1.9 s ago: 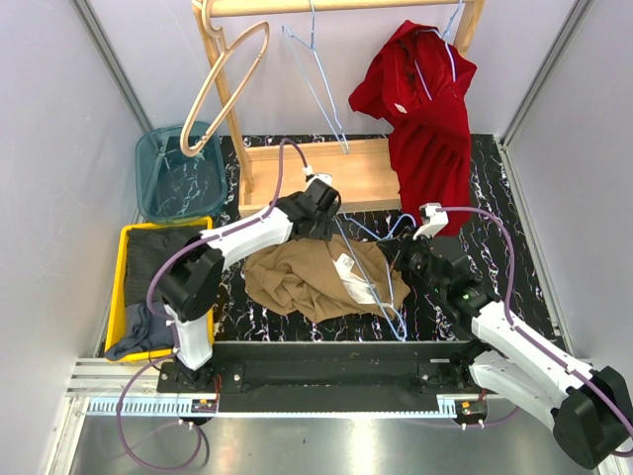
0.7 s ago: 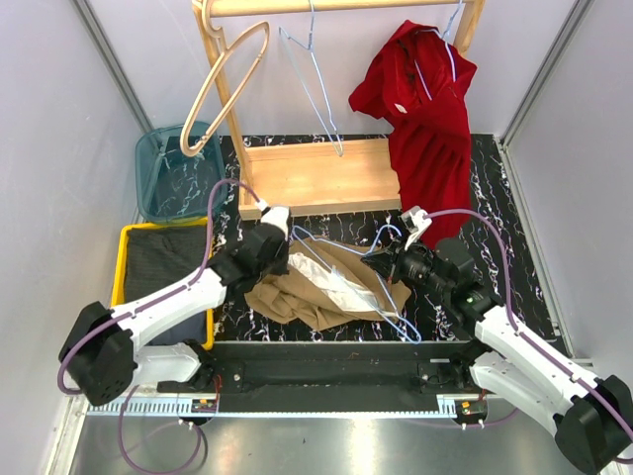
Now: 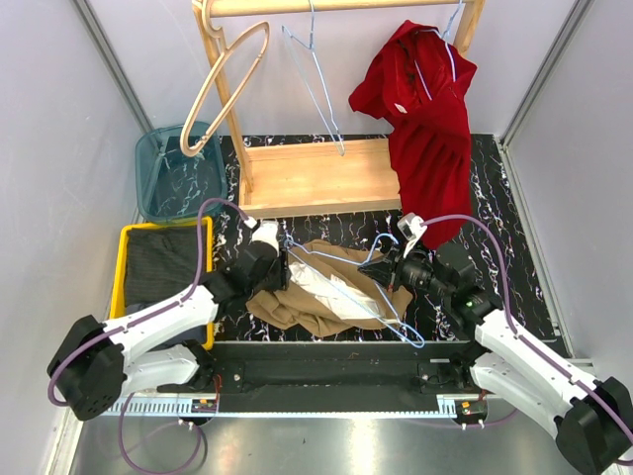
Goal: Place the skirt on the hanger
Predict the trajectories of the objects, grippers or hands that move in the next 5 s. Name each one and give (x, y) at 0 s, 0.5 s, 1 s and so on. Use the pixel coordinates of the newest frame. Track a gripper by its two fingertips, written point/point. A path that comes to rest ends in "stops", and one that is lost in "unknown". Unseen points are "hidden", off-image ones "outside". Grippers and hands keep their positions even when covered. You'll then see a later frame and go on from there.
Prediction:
left gripper: (284, 290)/(290, 272) (296, 275)/(305, 257) (301, 282)/(310, 265) (305, 290)/(311, 273) (310, 290)/(315, 274) (308, 290)/(314, 278) (298, 287)/(305, 276) (296, 284)/(303, 274) (299, 284)/(306, 274) (305, 283)/(312, 274) (308, 282)/(315, 274)

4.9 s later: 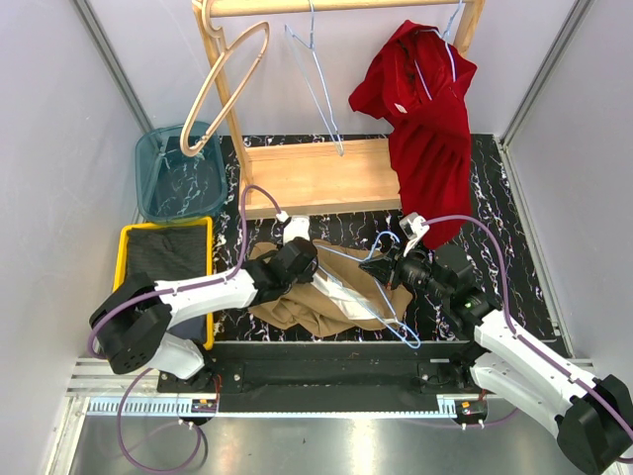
light blue wire hanger: (359, 281) (359, 281) (359, 281) (361, 284) (363, 293) (362, 295) (363, 292) (359, 289) (356, 284) (360, 280) (357, 255)
left gripper: (308, 282)/(315, 274) (311, 281)/(317, 273) (308, 279)/(315, 271) (295, 270)/(300, 263) (285, 268)/(290, 261) (286, 271)/(291, 264) (287, 273)/(292, 266) (293, 274)/(300, 260) (293, 277)/(306, 259) (295, 273)/(314, 250) (279, 254)/(301, 223)
right gripper: (359, 264)/(361, 269) (359, 264)/(361, 269) (359, 264)/(361, 269) (360, 267)/(362, 272) (358, 277)/(360, 282) (355, 279)/(357, 284) (358, 275)/(360, 279) (350, 272)/(352, 277) (348, 267)/(350, 272) (353, 264)/(355, 269) (355, 241)/(357, 246)

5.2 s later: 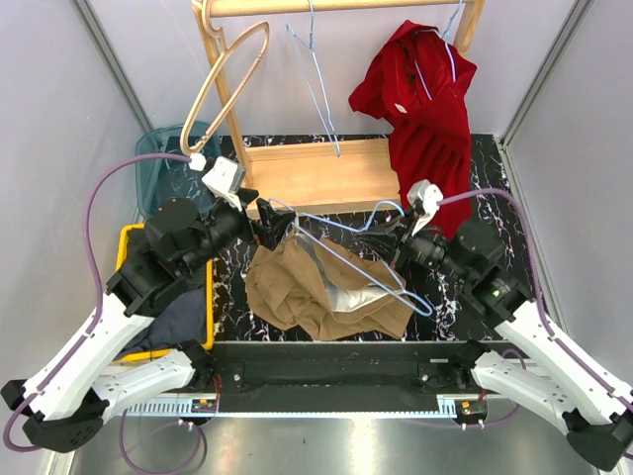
brown skirt: (324, 289) (332, 294) (340, 298) (340, 299) (338, 298) (311, 278) (275, 240) (275, 182) (277, 176) (280, 181) (279, 182)
light blue wire hanger: (356, 246) (358, 237) (358, 265) (358, 266) (335, 245) (277, 212) (253, 155) (248, 83) (267, 74) (273, 83) (279, 87)
left gripper: (273, 247)/(296, 214) (294, 226)/(265, 185) (311, 271)/(300, 229) (314, 276)/(310, 263) (296, 262)/(294, 257) (254, 240)/(254, 235) (238, 193)/(239, 185) (245, 135)/(245, 127) (265, 117)/(265, 110) (266, 125)/(258, 103) (243, 153)/(228, 102)
right gripper: (355, 234)/(357, 238) (351, 225)/(353, 230) (352, 254)/(354, 259) (355, 253)/(357, 258) (354, 218)/(346, 248) (381, 183)/(354, 221) (396, 189)/(363, 217) (398, 199)/(366, 221) (395, 205)/(362, 225) (395, 206)/(363, 225) (400, 205)/(375, 220)

